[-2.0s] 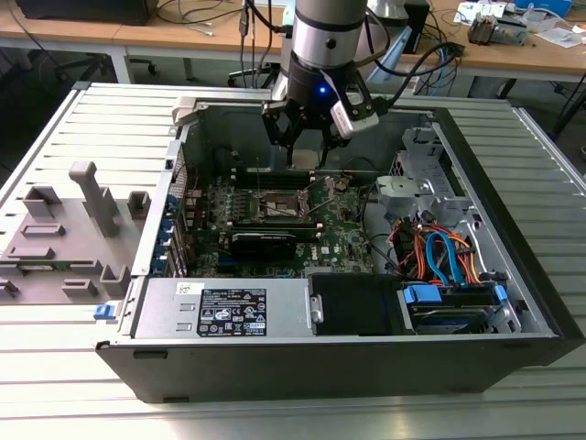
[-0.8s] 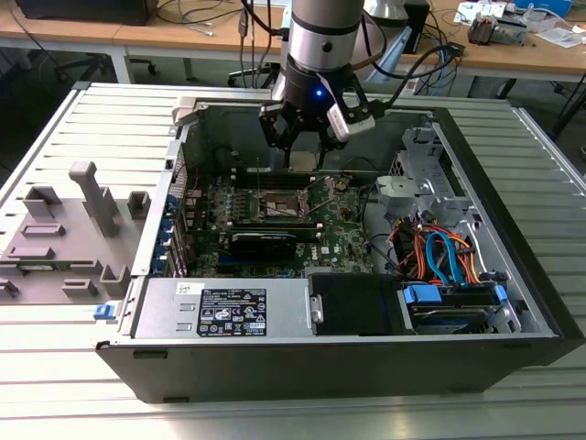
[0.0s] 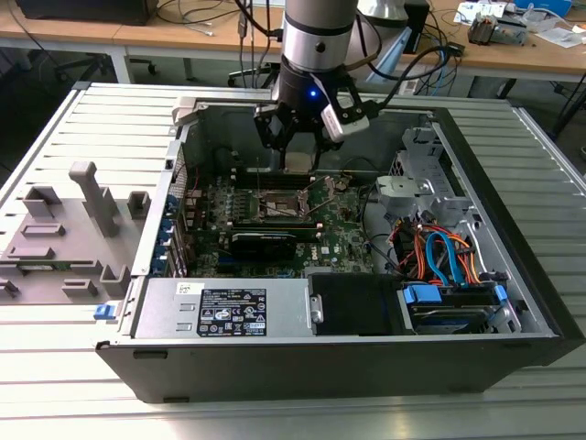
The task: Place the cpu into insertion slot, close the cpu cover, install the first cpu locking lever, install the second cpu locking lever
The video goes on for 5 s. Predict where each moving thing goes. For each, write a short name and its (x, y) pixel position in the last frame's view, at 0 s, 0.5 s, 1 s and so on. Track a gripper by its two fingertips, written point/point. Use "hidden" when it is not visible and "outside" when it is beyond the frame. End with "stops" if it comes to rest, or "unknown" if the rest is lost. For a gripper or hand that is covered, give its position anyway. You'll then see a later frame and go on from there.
silver CPU chip: (299, 163) (297, 166) (295, 168) (294, 170) (292, 172) stops
gripper: (312, 167)/(284, 166) (311, 169)/(283, 168) (310, 172)/(282, 171) (309, 173)/(280, 173) (306, 176)/(278, 176) stops

